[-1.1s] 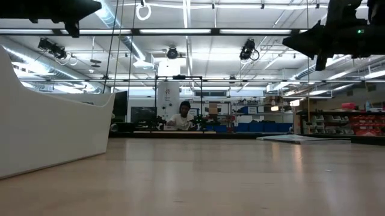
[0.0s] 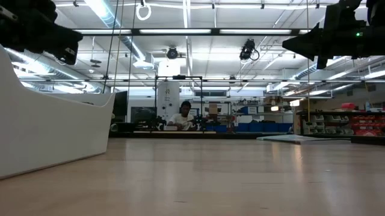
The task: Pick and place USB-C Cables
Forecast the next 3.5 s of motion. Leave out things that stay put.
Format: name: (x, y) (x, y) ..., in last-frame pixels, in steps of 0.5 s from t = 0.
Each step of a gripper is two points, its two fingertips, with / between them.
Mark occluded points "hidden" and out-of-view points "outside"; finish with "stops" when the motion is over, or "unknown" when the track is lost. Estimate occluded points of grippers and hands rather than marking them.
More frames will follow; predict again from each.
robot's left gripper: (81, 33)/(81, 33) (76, 43)/(75, 43) (77, 48)/(76, 47) (79, 43)/(77, 42) stops

